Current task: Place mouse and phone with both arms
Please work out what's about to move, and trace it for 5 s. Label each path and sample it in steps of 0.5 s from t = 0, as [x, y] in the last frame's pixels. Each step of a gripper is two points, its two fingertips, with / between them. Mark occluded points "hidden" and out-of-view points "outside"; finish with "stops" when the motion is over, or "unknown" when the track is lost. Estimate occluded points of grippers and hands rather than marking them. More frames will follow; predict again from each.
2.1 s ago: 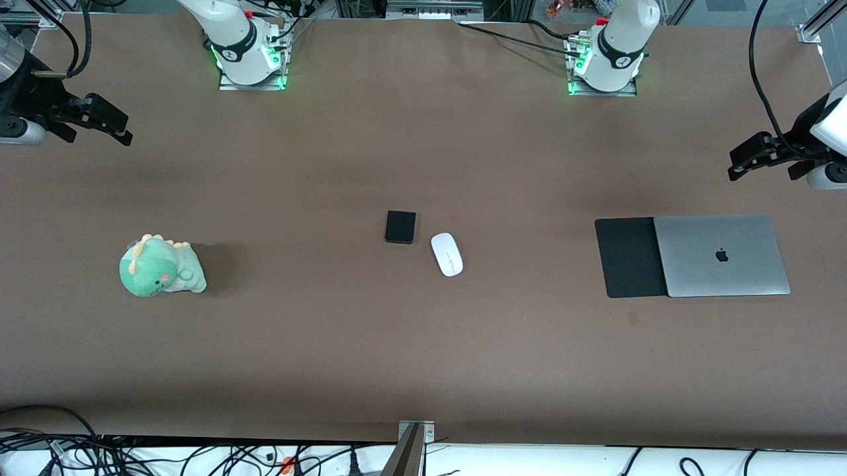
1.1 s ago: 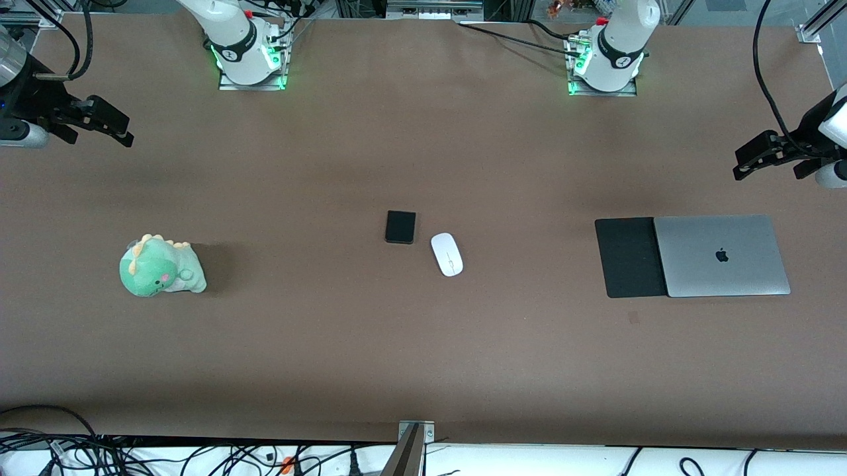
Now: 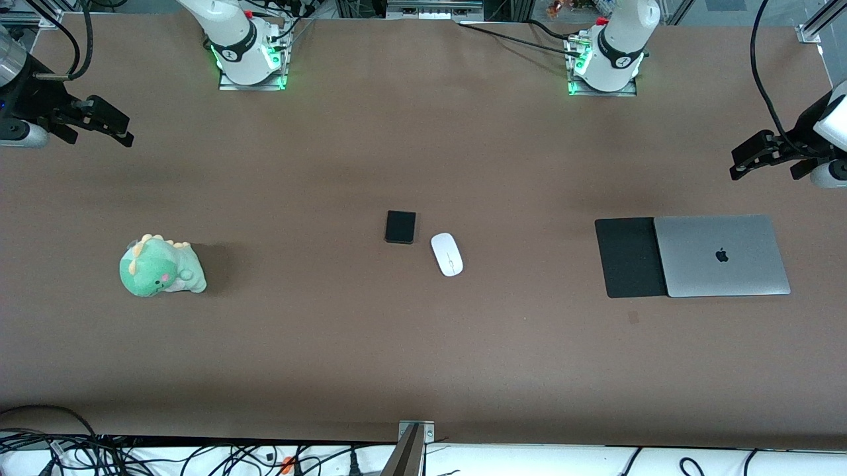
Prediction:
robot's left gripper: [734, 174]/[791, 173] [734, 175]/[791, 173] [734, 175]/[790, 174] [732, 175]/[788, 174] [730, 175]/[787, 174] [733, 183]/[790, 182] [724, 186]/[780, 187] [702, 187]/[751, 187] [589, 222]/[632, 214] [481, 246]/[517, 232] [440, 259]/[474, 245]
robot's right gripper: [78, 139]/[129, 142] [78, 140]/[129, 142] [78, 140]/[129, 142] [78, 140]/[129, 142] [78, 140]/[129, 142] [78, 140]/[129, 142] [80, 141]/[130, 144] [82, 141]/[132, 144] [92, 145]/[142, 147] stops

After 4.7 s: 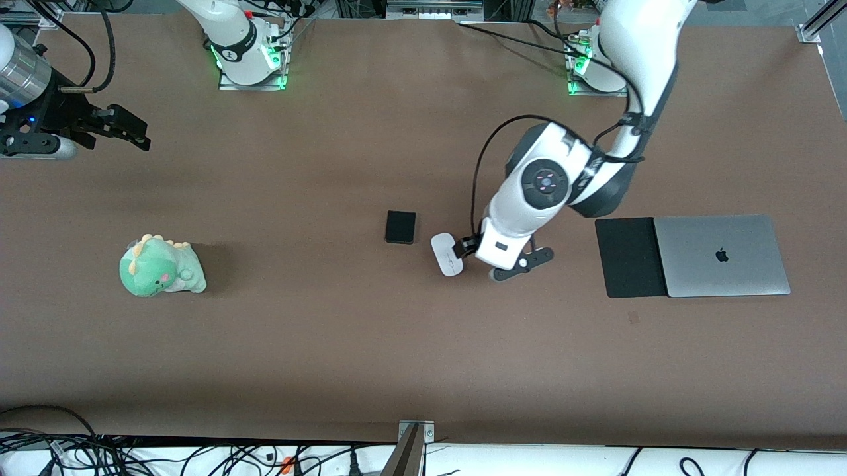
white computer mouse: [447, 254] hidden hidden hidden hidden [520, 274] [568, 270] [615, 265] [624, 260] [631, 257] [631, 257]
robot's left gripper: [463, 253]/[498, 239] [431, 258]/[464, 246] [430, 257]/[463, 246] [430, 257]/[461, 246] [437, 262]/[458, 254] [473, 274]/[496, 264] [564, 281]/[589, 272] [622, 261]/[647, 257] [624, 252]/[647, 251] [619, 257]/[642, 256] [620, 262]/[655, 262]
robot's right gripper: [96, 145]/[146, 146] [105, 145]/[155, 145] [125, 153]/[174, 152] [135, 157]/[184, 155] [138, 158]/[187, 156] [144, 159]/[191, 157] [172, 166]/[219, 165] [238, 197]/[281, 200] [292, 220]/[331, 225] [331, 223]/[368, 230] [358, 222]/[393, 231]

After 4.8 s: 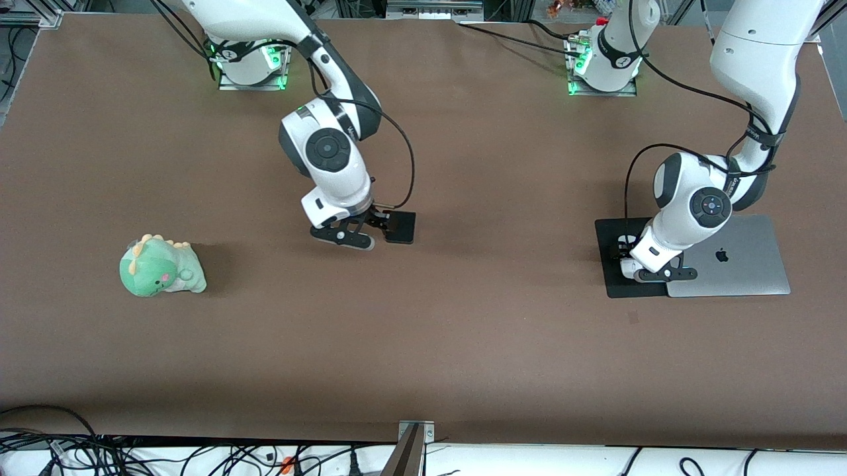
small black phone: [400, 226] [400, 226] [400, 226] [400, 226] [400, 226] [400, 226] [395, 229] [360, 240] [311, 249] [272, 253] [255, 253]
robot's left gripper: [618, 259]/[646, 258] [649, 264]/[689, 263] [699, 228]/[746, 228] [743, 180]/[799, 179] [755, 178]/[814, 176] [744, 179]/[799, 178] [742, 181]/[797, 180] [743, 180]/[795, 179] [737, 180]/[791, 180] [744, 185]/[799, 184] [745, 185]/[799, 184]
robot's right gripper: [349, 223]/[384, 231] [369, 222]/[403, 231] [378, 226]/[412, 233] [382, 230]/[416, 235] [383, 231]/[416, 235] [386, 232]/[415, 235] [380, 235]/[407, 237] [343, 245]/[372, 245] [292, 256]/[322, 256] [255, 259]/[285, 260] [241, 257]/[269, 257]

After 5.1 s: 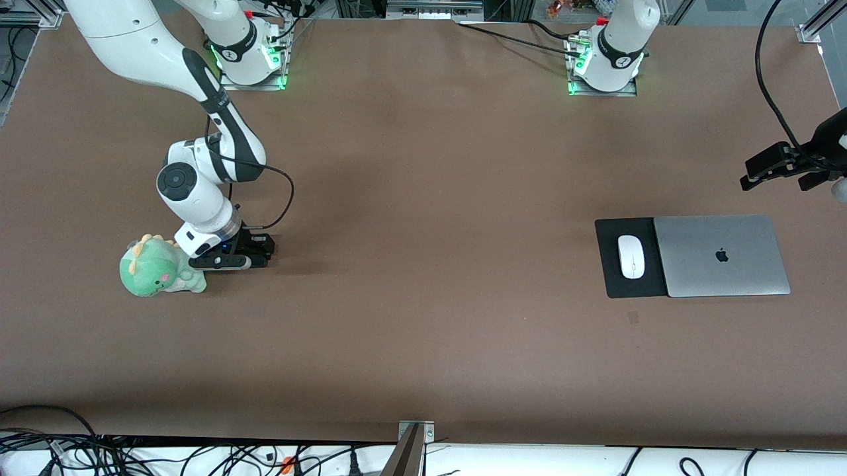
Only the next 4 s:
robot's right gripper: [239, 257]/[266, 257] [229, 258]/[260, 257] [224, 261]/[258, 261] [206, 248]/[242, 250] [153, 211]/[193, 212] [108, 165]/[151, 166] [70, 139]/[118, 141] [42, 111]/[95, 113] [37, 110]/[90, 113]

